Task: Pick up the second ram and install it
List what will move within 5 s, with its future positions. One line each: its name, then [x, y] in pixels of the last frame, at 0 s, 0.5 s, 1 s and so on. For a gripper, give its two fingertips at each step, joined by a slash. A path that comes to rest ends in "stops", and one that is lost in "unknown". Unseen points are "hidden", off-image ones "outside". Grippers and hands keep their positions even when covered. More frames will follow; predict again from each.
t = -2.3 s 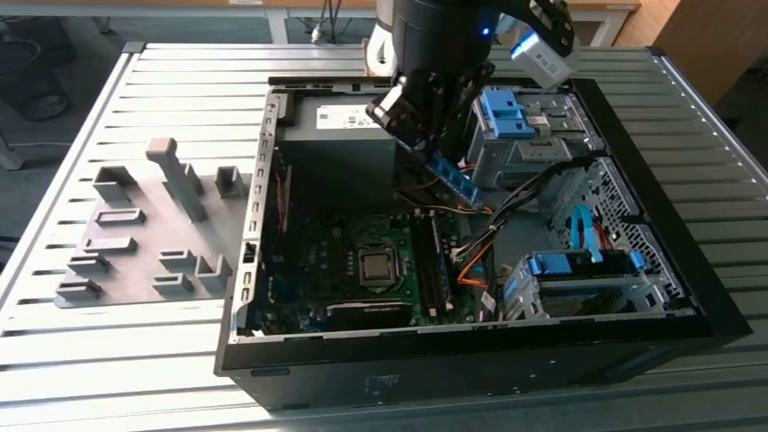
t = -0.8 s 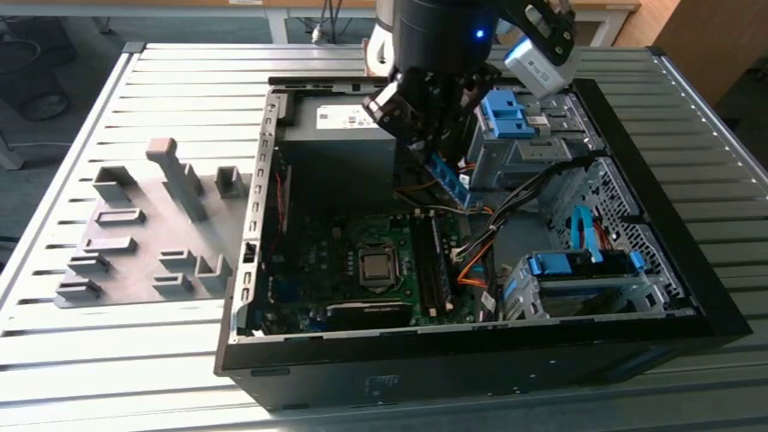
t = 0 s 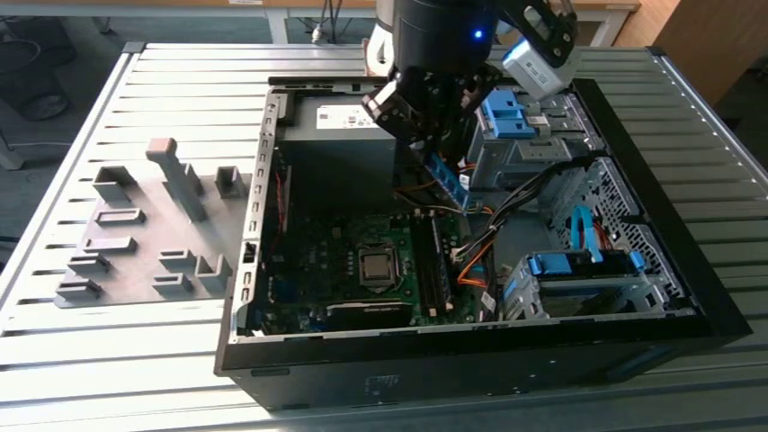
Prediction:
blue RAM stick: [430, 161] [430, 161] [430, 161] [430, 162] [430, 163] [430, 164] [431, 165] [431, 166] [434, 169] [434, 173] [434, 179]

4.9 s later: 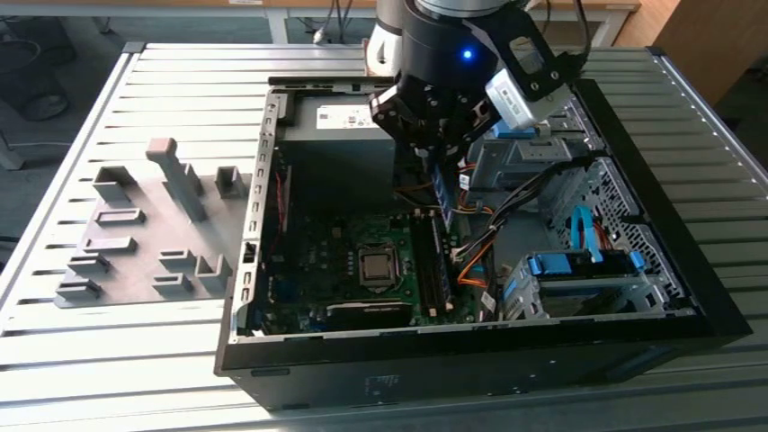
blue RAM stick: [434, 178] [434, 184] [433, 190] [433, 196] [432, 202] [431, 204] [430, 207] [429, 209] [428, 214] stops
gripper: [433, 171]/[430, 172] [434, 174]/[430, 174] [433, 179]/[430, 180] [433, 183]/[429, 183] [432, 188]/[429, 189] [432, 191]/[428, 191] [432, 192]/[429, 192] [429, 195]/[426, 195] [427, 200]/[424, 200] [427, 206]/[424, 206] [428, 208]/[425, 208]

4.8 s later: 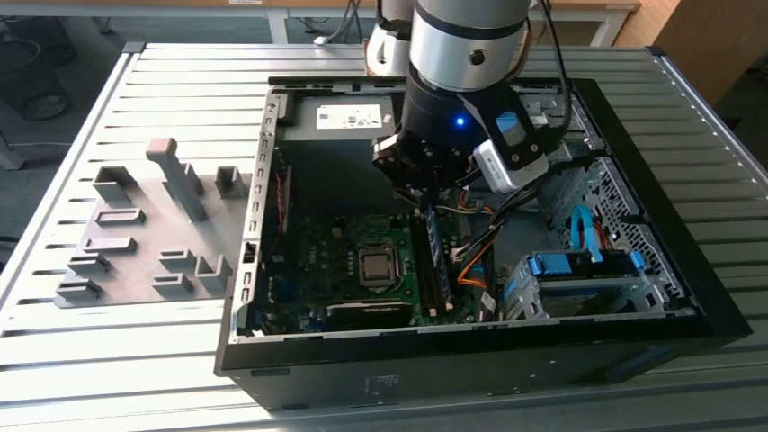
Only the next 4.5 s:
blue RAM stick: [430, 218] [430, 219] [431, 221] [430, 225] [430, 229] [430, 233] [430, 237] [430, 242] [430, 246] [431, 251]
gripper: [427, 208]/[424, 208] [429, 208]/[426, 208] [430, 208]/[427, 208] [430, 209]/[426, 209] [429, 214]/[426, 214] [429, 220]/[425, 220] [428, 223]/[425, 223] [428, 227]/[425, 227] [428, 231]/[425, 231] [431, 238]/[428, 238]

